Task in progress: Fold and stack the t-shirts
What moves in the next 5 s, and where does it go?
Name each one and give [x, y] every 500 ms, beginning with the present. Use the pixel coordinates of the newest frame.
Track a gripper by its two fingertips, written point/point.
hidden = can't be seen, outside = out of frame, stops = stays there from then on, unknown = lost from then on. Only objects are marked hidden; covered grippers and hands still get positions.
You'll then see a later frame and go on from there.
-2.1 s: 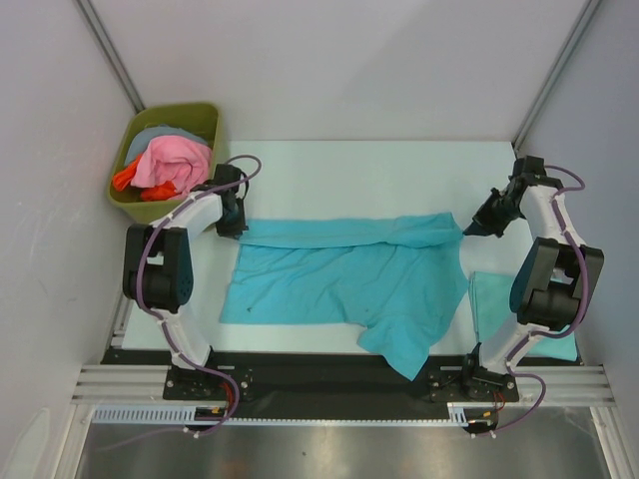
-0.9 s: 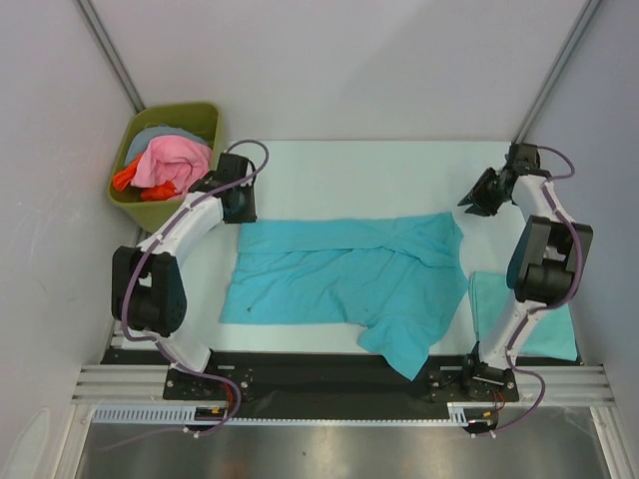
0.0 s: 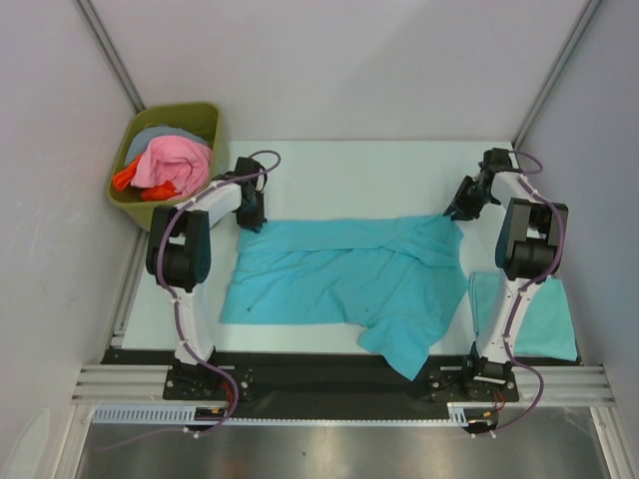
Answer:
robot's right gripper: [445, 215]/[450, 219] [447, 224]/[447, 224] [456, 228]/[456, 228] [460, 213]/[476, 221] [421, 247]/[432, 249] [416, 258]/[425, 259] [423, 248]/[423, 248] [417, 256]/[417, 256] [415, 259]/[415, 259] [412, 259]/[423, 263] [452, 219]/[460, 226]

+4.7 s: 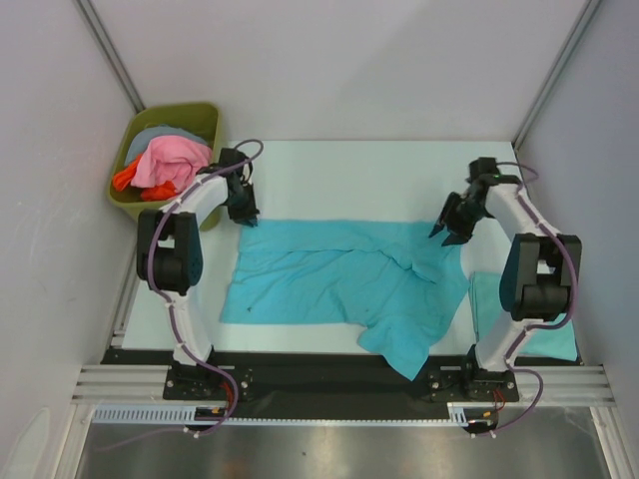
robot's left gripper: [254, 225]/[256, 225] [257, 227]/[258, 227] [257, 228]/[257, 228] [255, 227]/[258, 226] [259, 209]/[268, 207] [273, 218]/[281, 217] [272, 218]/[280, 217] [270, 218]/[279, 217] [273, 220]/[281, 219] stops
robot's right gripper: [430, 237]/[442, 244] [453, 216]/[462, 224] [456, 223]/[456, 223] [458, 211]/[470, 220] [423, 238]/[435, 240] [426, 283]/[428, 284] [424, 242]/[430, 245] [425, 212]/[436, 217] [402, 233]/[419, 241] [394, 230]/[404, 237] [386, 213]/[389, 221]

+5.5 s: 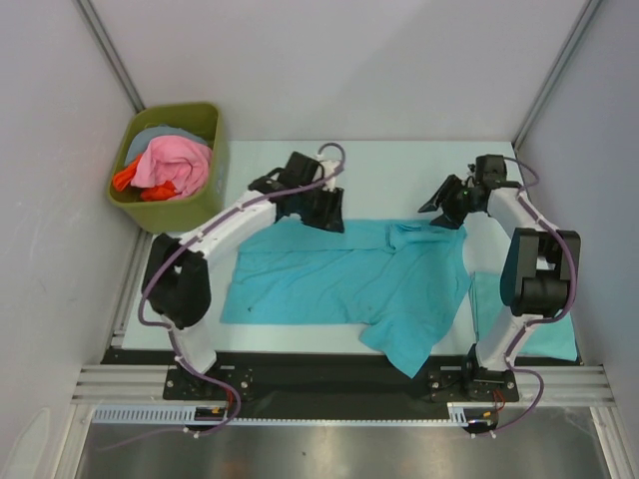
robot's left gripper: [331, 227]/[344, 231] [380, 234]/[394, 238] [389, 238]/[404, 242] [392, 236]/[404, 239] [394, 238]/[405, 240] [392, 239]/[404, 242] [387, 252]/[398, 255] [402, 248]/[406, 250] [404, 248]/[411, 252] [400, 253]/[409, 258] [403, 257]/[403, 257]
robot's right gripper: [420, 212]/[430, 223] [428, 227]/[440, 235] [431, 230]/[441, 236] [415, 218]/[427, 224] [414, 220]/[421, 226] [412, 226]/[412, 226] [432, 231]/[432, 231] [436, 238]/[436, 238] [439, 236]/[439, 236] stops

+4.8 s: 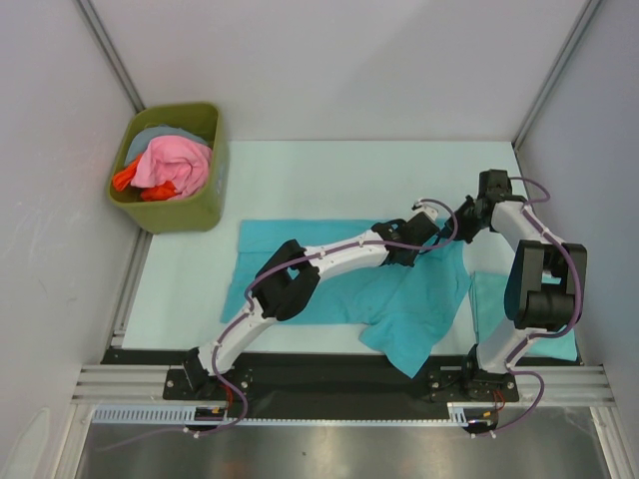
robot's left gripper: [404, 256]/[404, 256] [393, 258]/[393, 258] [384, 263]/[384, 263] [379, 261]/[379, 261] [389, 234]/[390, 234] [374, 222]/[386, 227] [312, 215]/[323, 219] [260, 234]/[266, 235] [258, 233]/[264, 233] [260, 230]/[266, 230] [265, 216]/[269, 216]
robot's right gripper: [440, 235]/[440, 235] [443, 242]/[443, 242] [438, 255]/[438, 255] [435, 257]/[435, 257] [437, 238]/[437, 238] [434, 219]/[440, 225] [453, 215]/[461, 220] [448, 220]/[456, 225] [458, 219]/[458, 219] [460, 213]/[460, 213] [455, 207]/[455, 207]

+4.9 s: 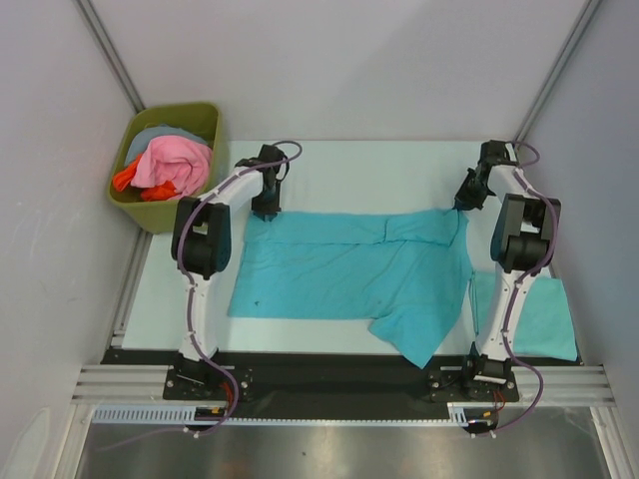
robot's left gripper: [265, 219]/[269, 219] [255, 203]/[263, 203] [257, 183]/[277, 184] [233, 246]/[244, 246] [220, 285]/[226, 281] [225, 304]/[233, 296] [227, 302]/[232, 298] [230, 298]/[230, 298] stops
robot's right gripper: [456, 209]/[456, 209] [452, 196]/[454, 197] [475, 181]/[496, 193] [448, 245]/[459, 252] [440, 293]/[443, 295] [444, 284]/[448, 288] [447, 293]/[452, 300] [444, 312]/[451, 322] [441, 311]/[447, 318] [448, 307]/[456, 317] [447, 308]/[450, 312]

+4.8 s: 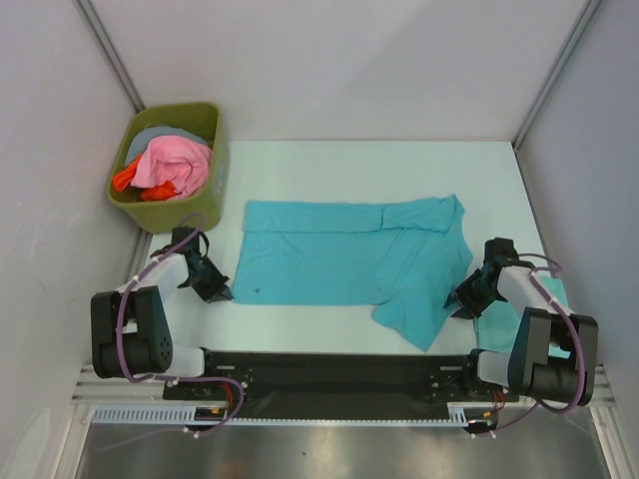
turquoise t-shirt: [363, 260] [363, 260] [362, 256] [360, 242] [359, 238] [358, 235] stops
olive green bin of clothes: [168, 168] [168, 168] [168, 168] [168, 167] [170, 164] [172, 162] [171, 162] [173, 162] [178, 165] stops
robot's left gripper: [230, 297]/[230, 297] [228, 296]/[228, 296] [223, 286]/[223, 286] [223, 253]/[223, 253] [231, 243]/[231, 243] [232, 242]/[232, 242] [235, 226]/[235, 226] [234, 225]/[243, 219] [230, 221]/[255, 212] [237, 198]/[263, 195] [271, 191]/[271, 191]
robot's right gripper: [446, 307]/[452, 315] [451, 309]/[451, 309] [461, 290]/[461, 290] [464, 259]/[464, 259] [462, 238]/[462, 238] [456, 233]/[456, 233] [454, 228]/[454, 228] [452, 219]/[458, 226] [463, 216]/[476, 226] [458, 235]/[467, 243] [457, 232]/[466, 241]

